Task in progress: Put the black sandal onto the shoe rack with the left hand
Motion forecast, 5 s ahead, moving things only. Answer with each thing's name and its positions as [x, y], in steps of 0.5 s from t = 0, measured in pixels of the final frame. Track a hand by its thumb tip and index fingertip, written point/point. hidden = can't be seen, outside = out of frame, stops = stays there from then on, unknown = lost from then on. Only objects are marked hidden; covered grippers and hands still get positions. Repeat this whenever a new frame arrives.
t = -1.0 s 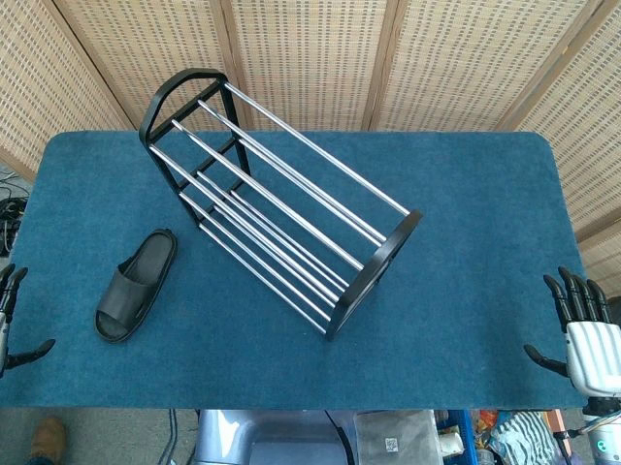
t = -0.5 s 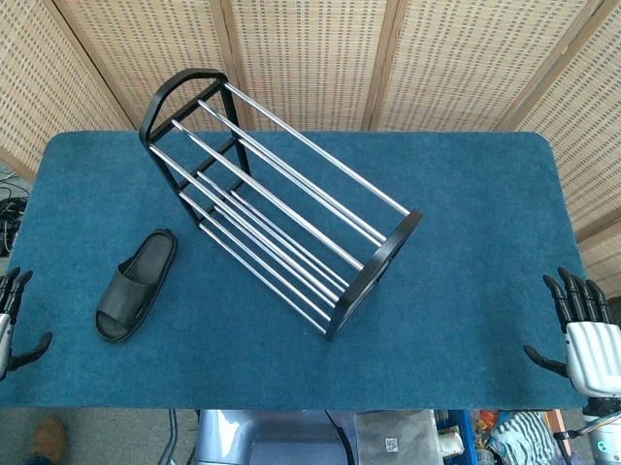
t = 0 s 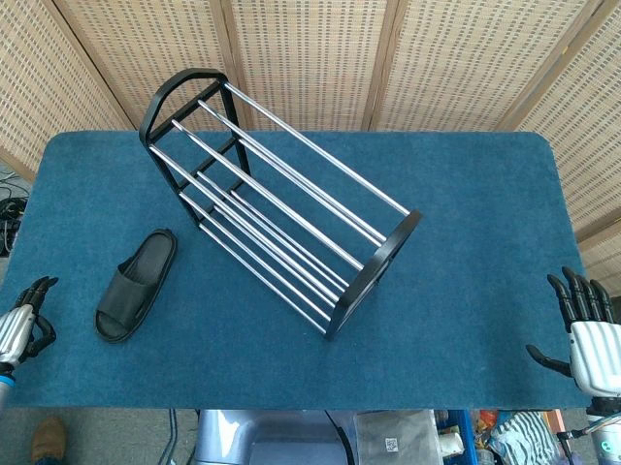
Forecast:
black sandal: [136, 285] [137, 285] [164, 287] [191, 287] [194, 288] [194, 288] [194, 288] [194, 288] [195, 288] [191, 289] [157, 286]
left robot hand: [41, 319]/[57, 279] [73, 314]/[91, 283] [117, 321]/[140, 295] [162, 335]/[179, 305] [151, 331]/[163, 283] [123, 311]/[145, 254] [140, 298]/[170, 248] [151, 295]/[183, 247] [158, 300]/[189, 255] [156, 304]/[184, 265] [122, 306]/[144, 261]
right robot hand: [528, 346]/[549, 275] [530, 346]/[553, 274] [530, 346]/[554, 274] [532, 345]/[555, 274] [531, 345]/[554, 274] [530, 345]/[551, 274] [532, 342]/[553, 272] [534, 341]/[557, 271] [537, 340]/[561, 270] [536, 341]/[560, 271] [533, 343]/[556, 273]

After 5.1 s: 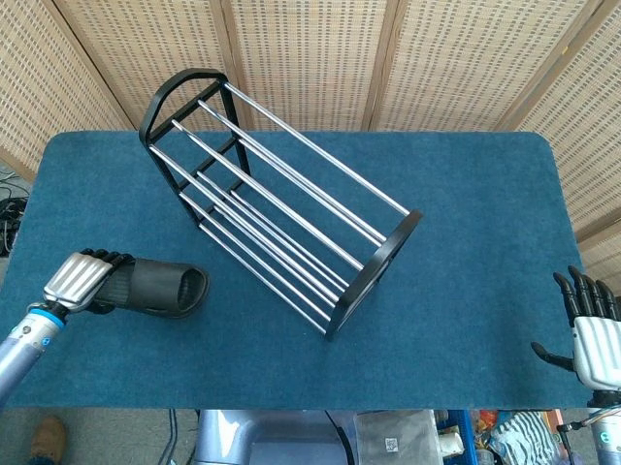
black sandal: [148, 286] [138, 263] [168, 236] [209, 216] [227, 204] [235, 195] [243, 193] stops
left robot hand: [113, 307]/[133, 260] [109, 293]/[121, 238] [142, 273]/[146, 215] [184, 261]/[180, 203] [203, 253]/[192, 197] [213, 242]/[198, 189] [222, 241]/[208, 185] [219, 232]/[207, 171] [215, 234]/[207, 175] [176, 255]/[177, 190] [139, 278]/[147, 200]
right robot hand: [533, 344]/[555, 273] [533, 344]/[555, 273] [534, 344]/[557, 273] [536, 343]/[560, 272] [538, 342]/[563, 272] [541, 341]/[568, 270] stops

